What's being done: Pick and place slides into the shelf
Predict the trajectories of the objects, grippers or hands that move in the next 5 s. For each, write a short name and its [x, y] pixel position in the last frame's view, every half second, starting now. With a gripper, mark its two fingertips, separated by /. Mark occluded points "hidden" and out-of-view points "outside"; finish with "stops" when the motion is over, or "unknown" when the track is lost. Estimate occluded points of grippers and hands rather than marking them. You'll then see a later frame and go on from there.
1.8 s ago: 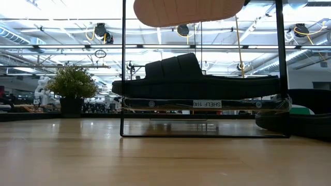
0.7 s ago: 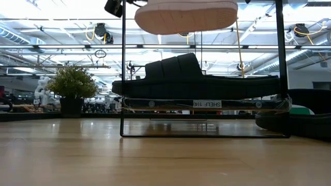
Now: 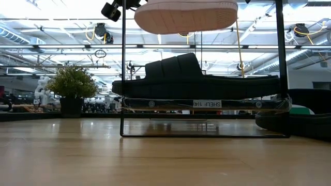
pink slide sandal: [186, 12] [186, 8] [184, 7] [177, 11] [179, 8] [178, 14] [177, 20] [184, 35] [188, 51] [176, 72] [171, 79]
robot's left gripper: [146, 10]/[149, 4] [151, 12]/[154, 6] [155, 5]/outside outside outside [164, 3]/[164, 3] [161, 1]/[161, 0] [161, 7]/[161, 7] [178, 29]/[178, 29] [167, 54]/[167, 54] [162, 64]/[162, 64]
robot's right gripper: [175, 3]/[175, 3] outside outside outside outside [172, 5]/[172, 4] [176, 8]/[175, 5] [198, 17]/[196, 12] [221, 10]/[221, 6] [220, 8]/[220, 4] [216, 5]/[217, 2]

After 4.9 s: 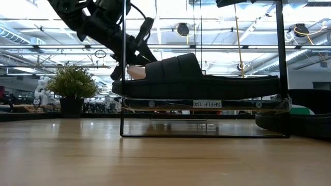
robot's left gripper: [161, 66]/[161, 66] [164, 61]/[164, 61] [170, 67]/[170, 67] [171, 80]/[171, 80] [167, 84]/[167, 84] [166, 84]/[166, 84] [166, 85]/[167, 84] [163, 90]/[166, 86] [162, 91]/[165, 86] [162, 90]/[165, 85] [160, 87]/[163, 83]
robot's right gripper: [218, 7]/[218, 4] [214, 0]/outside [212, 2]/outside [207, 8]/[207, 5] [207, 8]/[207, 5] [207, 8]/[207, 5] [205, 10]/[206, 7] stops

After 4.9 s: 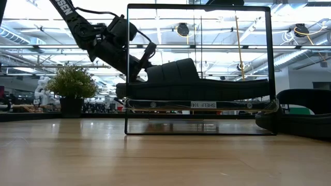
robot's left gripper: [161, 87]/[164, 83] [158, 91]/[161, 86] [159, 89]/[162, 84] [149, 88]/[153, 83] [138, 67]/[141, 63] [129, 55]/[132, 51] [128, 53]/[132, 48] stops
robot's right gripper: [205, 11]/[206, 8] [205, 11]/[206, 8] [205, 11]/[206, 8] [205, 11]/[206, 8] [217, 20]/[216, 17] [276, 12]/[263, 19] [310, 44]/[291, 51] [310, 62]/[291, 68] [298, 62]/[284, 73] [298, 73]/[282, 79] [318, 57]/[296, 62]

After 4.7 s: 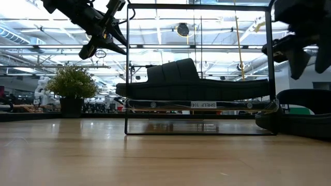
black slide sandal: [305, 115] [305, 115] [305, 115] [303, 115] [298, 116] [297, 116] [293, 113] [299, 107] [288, 45] [248, 2] [220, 4]
robot's right gripper: [314, 71]/[294, 76] [324, 67]/[300, 71] [323, 86]/[298, 86] [303, 99]/[284, 95] [285, 94]/[272, 90] [287, 96]/[275, 92] [282, 111]/[272, 105] [272, 103]/[272, 103] [264, 51]/[264, 51] outside outside

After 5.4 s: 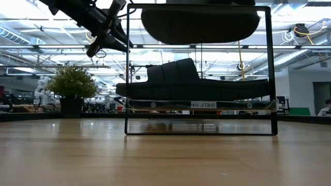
black slide sandal: [200, 20] [184, 39] [175, 65] [177, 67] [180, 68] [180, 71] [179, 75] [176, 81] [174, 84] [173, 88] hidden
black slide sandal: [190, 84] [190, 84] [190, 84] [190, 84] [190, 84] [190, 84] [190, 84] [186, 84] [182, 85] [180, 87] [180, 87]
black metal shoe shelf: [199, 81] [199, 81] [199, 81] [199, 81] [199, 81] [199, 81] [199, 81] [193, 81] [189, 83] [187, 85] [187, 85]
robot's left gripper: [131, 50]/[134, 46] [125, 47]/[127, 43] [119, 40]/[121, 37] stops
robot's right gripper: [181, 6]/[181, 6] [165, 25]/[165, 25] [158, 54]/[158, 54] [157, 57]/[157, 57] [159, 59]/[159, 59] [160, 63]/[160, 63] [159, 70]/[159, 70] [157, 77]/[157, 77] [158, 81]/[158, 81] [165, 91]/[165, 91] [164, 93]/[164, 93]

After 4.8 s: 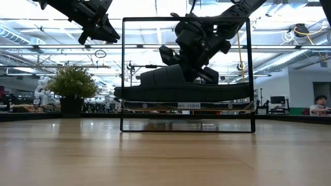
robot's left gripper: [118, 41]/[120, 38] [118, 41]/[120, 38] [118, 41]/[120, 38] [119, 40]/[121, 37] [119, 39]/[121, 36] [119, 39]/[121, 36] [119, 39]/[121, 36] [119, 39]/[122, 36] [120, 38]/[122, 36] [122, 34]/[124, 30] [120, 31]/[122, 25]
robot's right gripper: [165, 92]/[164, 92] [166, 96]/[162, 93] [170, 99]/[162, 93] [173, 96]/[165, 88] [175, 93]/[166, 85] [175, 92]/[166, 85] [175, 91]/[167, 84] [185, 87]/[177, 81] [193, 66]/[185, 59] [232, 53]/[221, 52] [239, 89]/[229, 85]

